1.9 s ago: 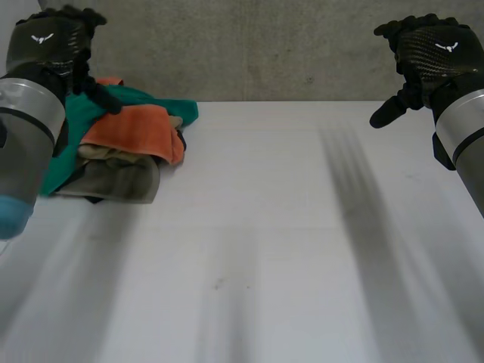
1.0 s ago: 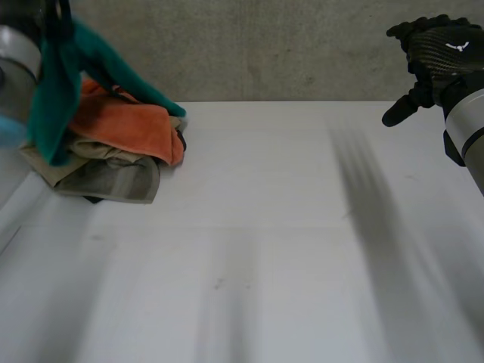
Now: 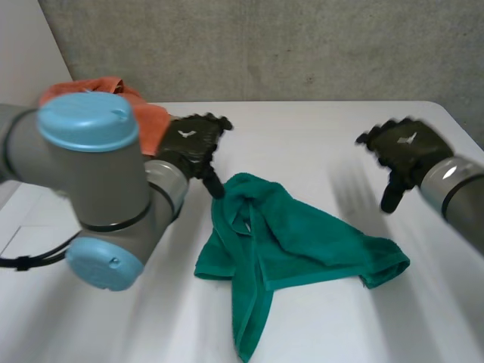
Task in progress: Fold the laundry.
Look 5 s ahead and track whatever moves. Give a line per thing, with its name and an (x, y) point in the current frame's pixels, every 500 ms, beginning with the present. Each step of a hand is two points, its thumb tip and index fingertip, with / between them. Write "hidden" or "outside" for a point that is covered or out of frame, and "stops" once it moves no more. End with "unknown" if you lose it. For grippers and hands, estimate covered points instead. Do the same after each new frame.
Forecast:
green towel: (286, 247) (282, 238) (277, 227) (272, 215) (262, 170) (260, 41) (272, 150) (263, 173) (246, 148) (254, 176) (268, 206)
reach grabber with yellow jaws: hidden hidden hidden hidden hidden hidden (393, 157) (355, 93) (373, 42) (463, 70) hidden
left robot hand: (220, 195)/(230, 127) (197, 187)/(203, 129) (187, 171)/(192, 127) (177, 154)/(182, 126) (177, 144)/(182, 118) outside (172, 64)/(178, 34) (177, 44)/(182, 19) (173, 46)/(180, 22) (165, 120)/(176, 90) (167, 164)/(177, 137)
right robot hand: (387, 209)/(358, 141) (363, 237)/(334, 170) (361, 236)/(338, 171) (360, 235)/(341, 172) (348, 199)/(341, 174) (397, 37)/(388, 11) (388, 128)/(360, 68) (333, 155)/(307, 99) (312, 143)/(295, 119) (366, 166)/(345, 143) (374, 201)/(353, 165)

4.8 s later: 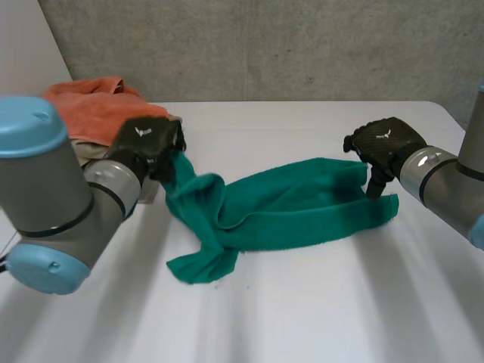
green towel: (272, 210) (261, 200) (276, 185) (312, 88) (293, 133) (271, 189) stops
left robot hand: (171, 177)/(182, 150) (160, 144)/(169, 119) (119, 163)/(129, 142) (132, 80)/(138, 57) (145, 149)/(157, 106) (150, 252)/(169, 200) (149, 258)/(169, 210) (148, 231)/(166, 187) (151, 235)/(170, 191) (158, 257)/(176, 217) (149, 222)/(163, 191)
right robot hand: (372, 196)/(346, 147) (377, 209)/(363, 191) (481, 144)/(464, 127) (480, 87)/(475, 61) (451, 163)/(438, 134) (431, 233)/(411, 205) (433, 231)/(415, 203) (439, 223)/(421, 196) (438, 225)/(420, 198) (431, 237)/(412, 208) (443, 223)/(422, 193)

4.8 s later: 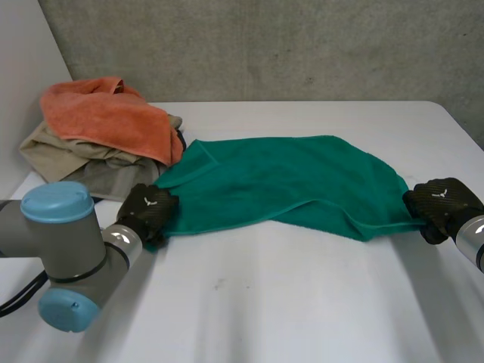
green towel: (274, 190) (275, 189) (287, 199) (290, 200) (295, 199) (299, 166) (304, 132) (322, 90) (307, 199) (321, 174) (328, 50)
left robot hand: (159, 242)/(174, 213) (134, 192)/(147, 157) (163, 263)/(185, 213) (165, 252)/(184, 210) (163, 226)/(178, 204) (157, 152)/(169, 129) (150, 77)/(159, 54) (146, 95)/(159, 81) (163, 219)/(176, 197) (146, 166)/(160, 148) (146, 49)/(156, 40)
right robot hand: (430, 239)/(410, 209) (462, 199)/(441, 168) (454, 222)/(433, 197) (448, 231)/(427, 207) (446, 235)/(425, 210) outside outside outside (461, 210)/(442, 188) (481, 195)/(461, 172) outside

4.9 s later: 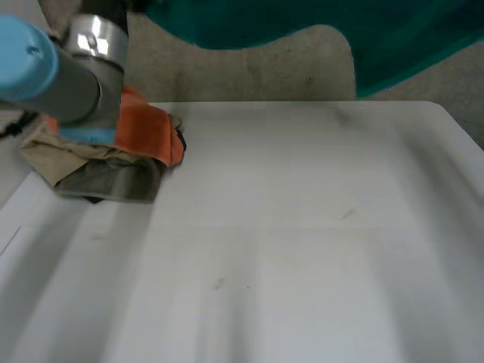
green towel: (333, 15) (310, 191) (321, 220) (325, 203) (321, 204) stops
left robot hand: (138, 6)/(147, 0) (177, 221)/(189, 198) (159, 245)/(175, 219) (184, 180)/(199, 147) (185, 184)/(208, 129) (180, 175)/(196, 125) (194, 192)/(213, 139) (200, 195)/(220, 139) (194, 177)/(210, 116) (188, 158)/(201, 93) (182, 160)/(194, 96)
right robot hand: outside (481, 204)/(464, 185) (482, 219)/(480, 195) (443, 168)/(430, 147) (458, 186)/(435, 129) (445, 239)/(417, 183) (444, 241)/(416, 185) (444, 243)/(415, 187) (443, 245)/(414, 189) (442, 247)/(413, 191) (439, 248)/(410, 192)

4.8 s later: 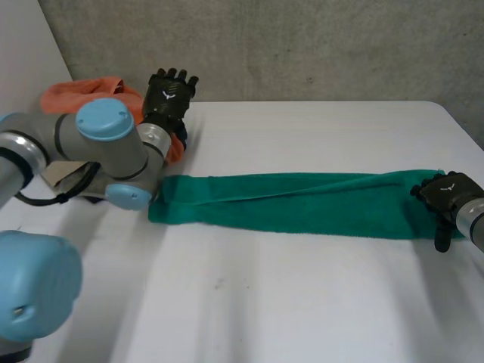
green towel: (321, 204) (321, 204) (321, 204) (319, 198) (314, 183) (309, 169) (303, 191) (307, 210) (334, 214) (283, 223) (288, 225)
left robot hand: (184, 147)/(195, 79) (180, 180)/(193, 122) (176, 212)/(190, 166) (172, 216)/(187, 180) (168, 178)/(181, 148) (164, 140)/(175, 117) (152, 201)/(168, 154) (140, 242)/(161, 175) (136, 208)/(155, 135) (200, 206)/(222, 138) (232, 220)/(253, 159)
right robot hand: (442, 249)/(413, 192) (435, 247)/(406, 191) (428, 245)/(400, 190) (427, 226)/(402, 177) (435, 181)/(417, 145) (443, 137)/(431, 113) (451, 189)/(433, 160) (444, 218)/(421, 186) (365, 172)/(341, 141) (286, 237)/(267, 194) (368, 254)/(345, 212)

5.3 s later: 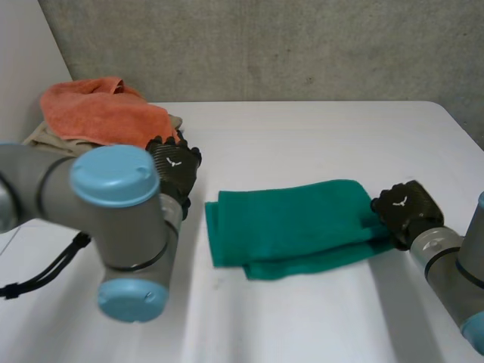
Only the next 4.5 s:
green towel: (296, 228) (275, 233) (272, 234) (265, 232) (265, 234) (284, 218) (379, 154) (448, 153) (452, 153) (456, 153)
orange towel: (112, 118) (112, 118) (112, 118) (112, 118) (112, 118) (112, 118) (112, 118) (114, 115) (124, 98) (134, 82)
left robot hand: (185, 216)/(197, 154) (168, 204)/(179, 131) (251, 218)/(271, 153) (227, 237)/(240, 178) (231, 189)/(259, 117) (266, 192)/(315, 115) (272, 187)/(324, 104) (270, 172)/(318, 93) (216, 108)/(250, 57) (162, 45)/(181, 21)
right robot hand: (395, 242)/(376, 212) (283, 247)/(255, 187) (332, 228)/(317, 162) (309, 253)/(290, 191) (321, 248)/(309, 185) (317, 247)/(311, 204) (410, 157)/(409, 136) (471, 161)/(475, 147) (449, 180)/(438, 144) (427, 200)/(401, 140)

